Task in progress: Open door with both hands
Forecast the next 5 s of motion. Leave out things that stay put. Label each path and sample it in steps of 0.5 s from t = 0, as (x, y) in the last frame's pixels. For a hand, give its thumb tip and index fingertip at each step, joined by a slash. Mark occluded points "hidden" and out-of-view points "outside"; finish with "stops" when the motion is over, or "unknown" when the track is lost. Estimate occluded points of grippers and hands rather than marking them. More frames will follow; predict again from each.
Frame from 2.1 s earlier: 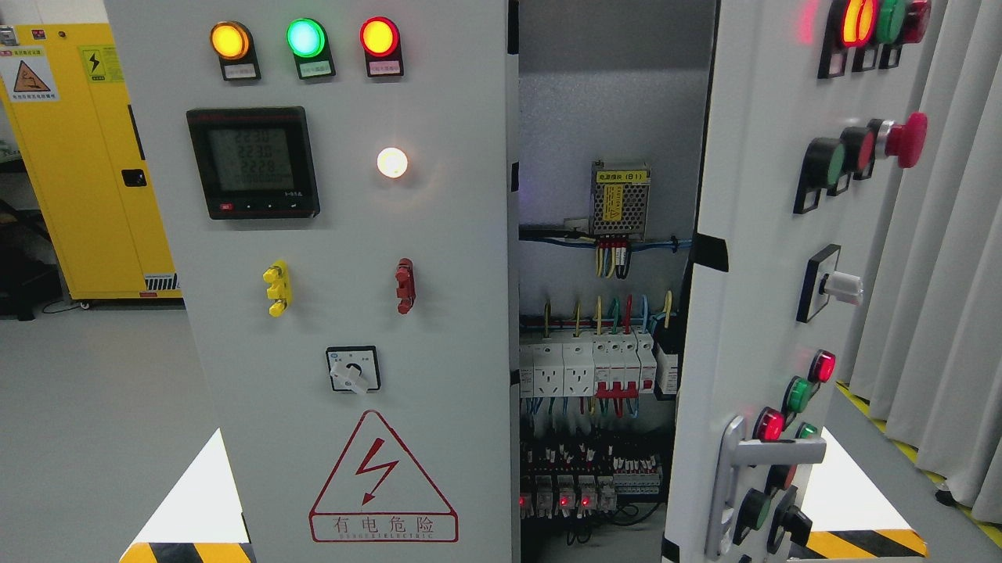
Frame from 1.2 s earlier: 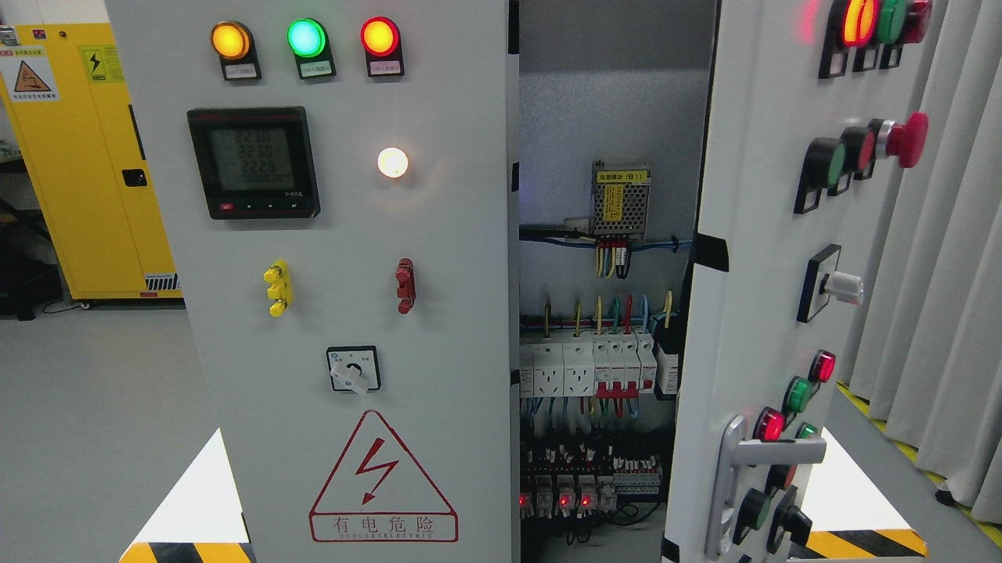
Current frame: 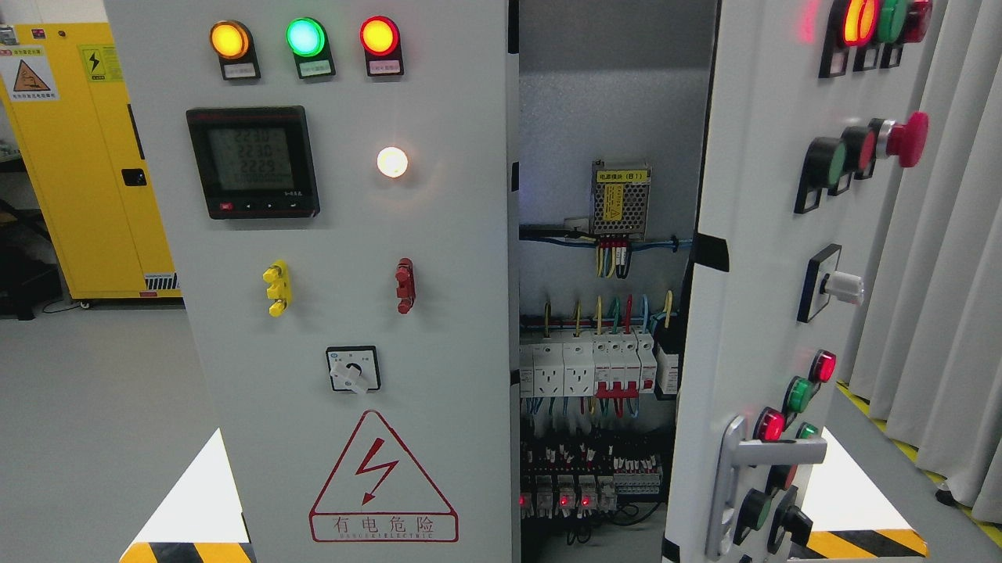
grey cabinet door with push buttons and handle: (786, 274) (786, 274) (786, 274) (786, 274) (786, 274) (786, 274) (786, 274) (786, 274) (793, 275) (824, 280) (867, 288)
left robot hand: outside outside (194, 488)/(337, 489) (213, 380)/(377, 397) (274, 289)/(440, 320) (367, 233)/(522, 277) (471, 209)/(616, 265) (555, 201)/(692, 262) (621, 199)/(752, 267) (674, 200)/(806, 276) (720, 208)/(858, 287)

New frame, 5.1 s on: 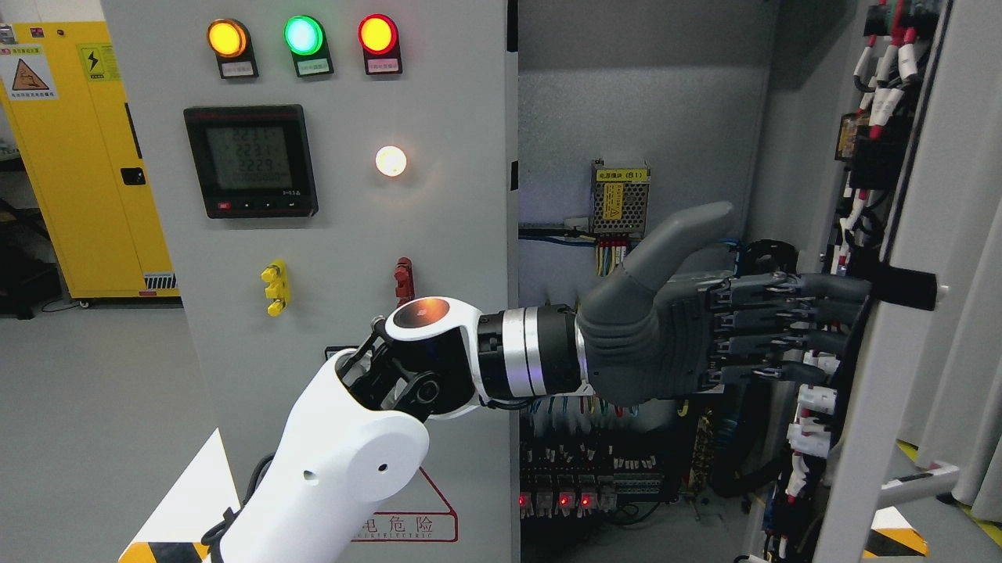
grey cabinet door with push buttons and handle: (877, 289) (902, 297) (911, 299) (921, 303) (927, 305) (932, 308) (937, 310) stops
left robot hand: (730, 210)/(869, 289) (783, 219)/(922, 292) (831, 203)/(960, 276) (872, 203)/(997, 273) (902, 207)/(1000, 277) (937, 211)/(1000, 288) (969, 214)/(1000, 298) (1000, 217)/(1000, 308) (1000, 215)/(1000, 306) (913, 233)/(964, 312) (703, 333)/(820, 373)

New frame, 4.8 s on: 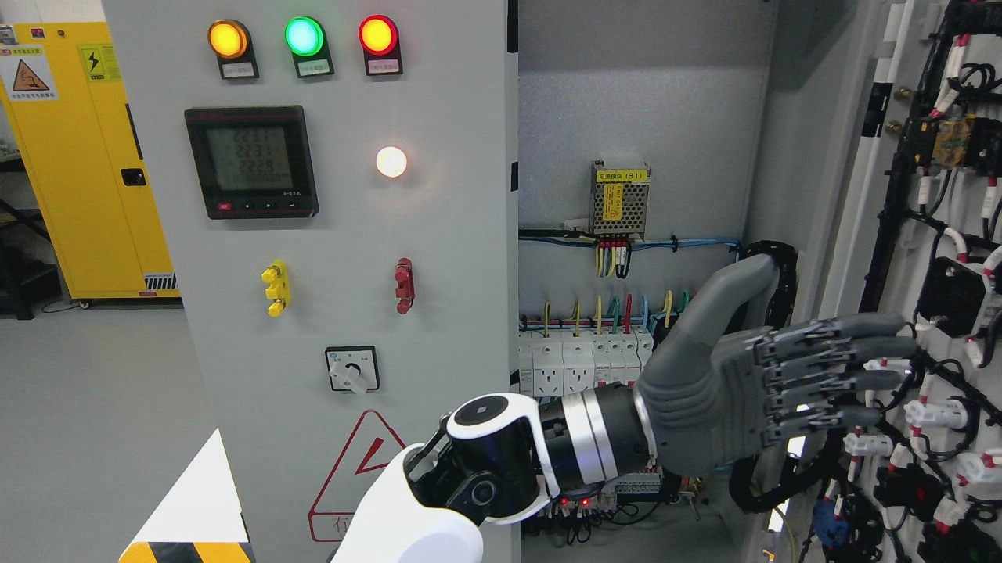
left robot hand: (772, 263)/(903, 322) (595, 444)/(688, 453) outside outside outside outside outside outside outside outside outside

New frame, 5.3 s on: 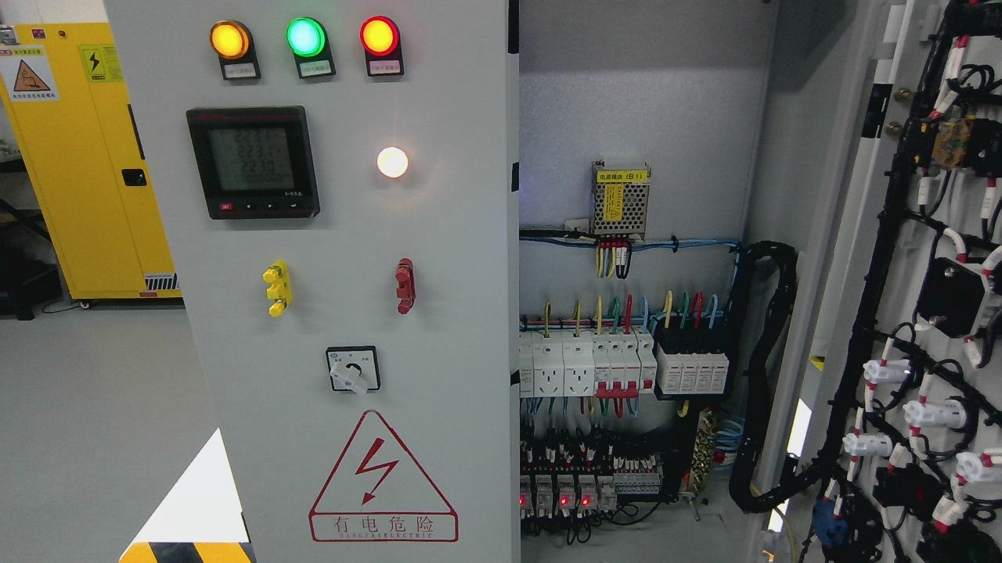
right robot hand: outside outside outside (561, 357)/(534, 324) (562, 321)/(540, 297) (564, 308)/(540, 288) (561, 297)/(534, 285) (551, 290)/(517, 280) (546, 283)/(506, 276) (549, 281)/(502, 276) (545, 283)/(496, 280)

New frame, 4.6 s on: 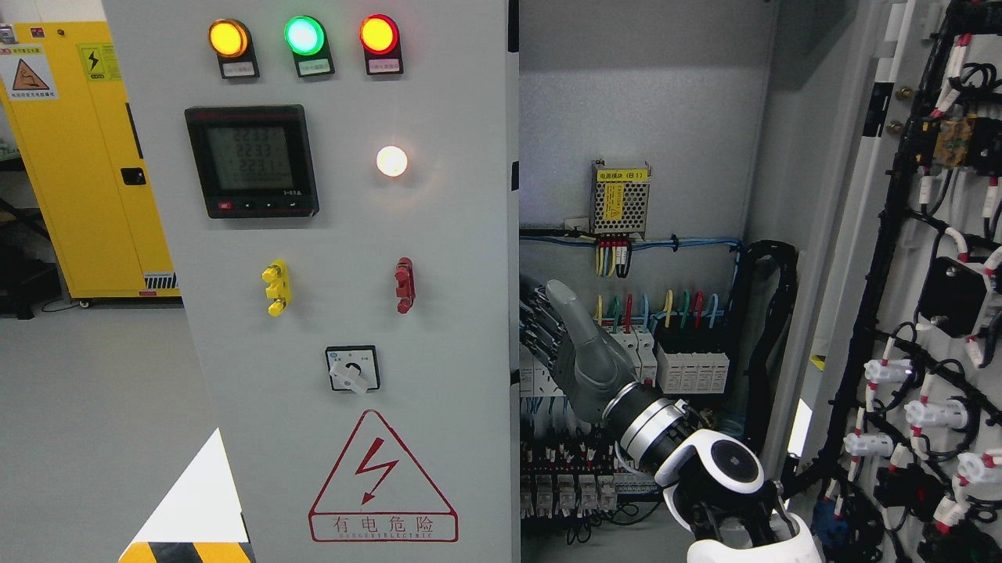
grey cabinet door with meter and warning sign: (344, 269) (344, 269) (344, 269) (341, 269) (315, 271) (187, 293) (90, 311) stops
right robot hand: (549, 281)/(501, 277) (544, 283)/(494, 281) (547, 276)/(491, 278) (547, 271)/(488, 274) (543, 273)/(486, 274) (539, 293)/(476, 292) (518, 334)/(448, 330) (452, 424)/(379, 416) (396, 502)/(321, 491) outside outside

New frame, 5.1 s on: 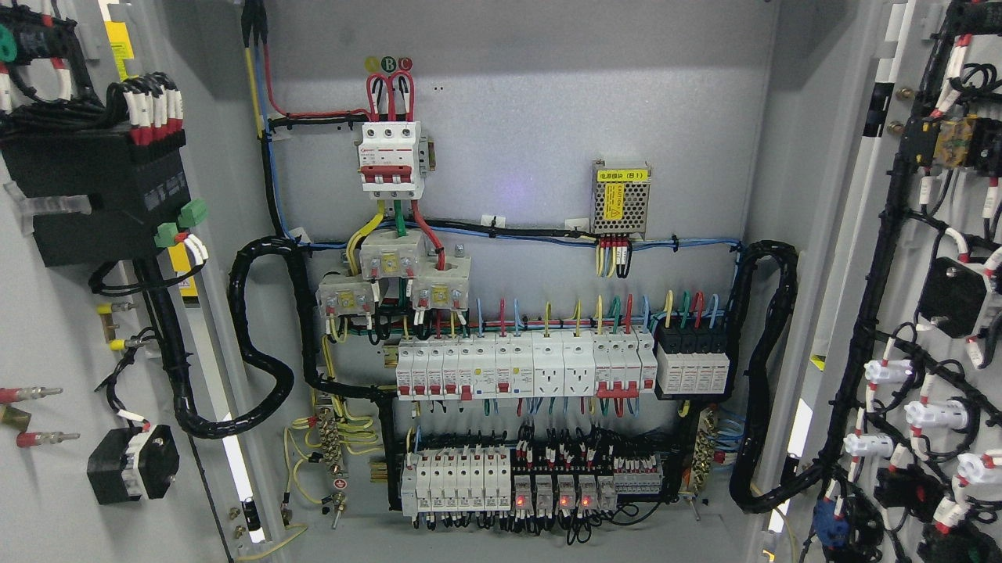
right robot hand: outside outside (404, 561)/(330, 557) outside outside outside outside (858, 561)/(825, 538) outside outside (963, 561)/(928, 543)

